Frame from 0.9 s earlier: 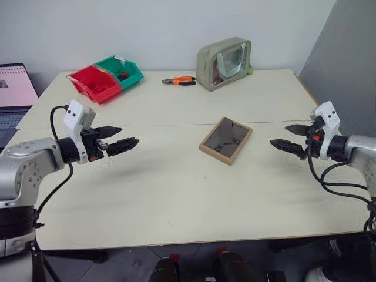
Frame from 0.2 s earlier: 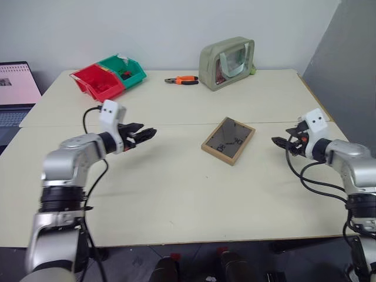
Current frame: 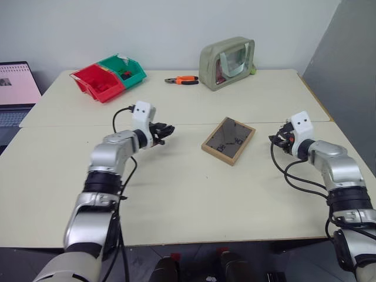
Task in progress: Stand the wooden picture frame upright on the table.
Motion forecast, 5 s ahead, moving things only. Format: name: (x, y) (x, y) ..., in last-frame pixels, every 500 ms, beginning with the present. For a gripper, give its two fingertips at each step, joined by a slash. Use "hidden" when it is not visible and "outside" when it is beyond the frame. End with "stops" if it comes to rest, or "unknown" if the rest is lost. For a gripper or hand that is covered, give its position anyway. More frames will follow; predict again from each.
wooden picture frame: (227, 140) (227, 140) (221, 143) (194, 160) (178, 169) (177, 170) (177, 170) (177, 170) (173, 169) (177, 166) (181, 135)
left gripper: (175, 128)/(167, 125) (199, 141)/(194, 140) (204, 153)/(200, 152) (176, 172)/(172, 170) (154, 182)/(150, 180) (139, 186)/(135, 184) (157, 186)/(152, 188) (169, 183)/(162, 190) (176, 182)/(171, 187) (182, 181)/(178, 184) (186, 158)/(183, 161)
right gripper: (269, 137)/(278, 132) (253, 137)/(258, 134) (237, 139)/(240, 133) (213, 156)/(216, 151) (199, 165)/(202, 162) (200, 164)/(203, 162) (200, 163)/(203, 161) (196, 166)/(200, 163) (193, 168)/(196, 165) (209, 163)/(213, 159) (210, 127)/(218, 119)

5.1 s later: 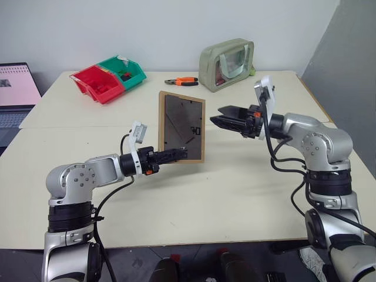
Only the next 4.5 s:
wooden picture frame: (182, 128) (179, 121) (183, 127) (184, 143) (191, 147) (193, 143) (195, 139) (196, 124) (183, 132) (177, 135)
left gripper: (187, 153)/(184, 156) (183, 147)/(180, 150) (186, 155)/(183, 157) (186, 164)/(183, 167) (193, 165)/(190, 169) (175, 155)/(172, 160) (156, 145)/(153, 152) (144, 142)/(140, 147) (149, 151)/(132, 146) (151, 155)/(129, 146)
right gripper: (210, 119)/(218, 109) (170, 126)/(184, 110) (180, 142)/(193, 123) (233, 155)/(243, 133) (216, 117)/(215, 146) (215, 120)/(215, 144) (214, 124)/(214, 142) (206, 123)/(207, 134) (187, 144)/(193, 144) (180, 152)/(187, 147)

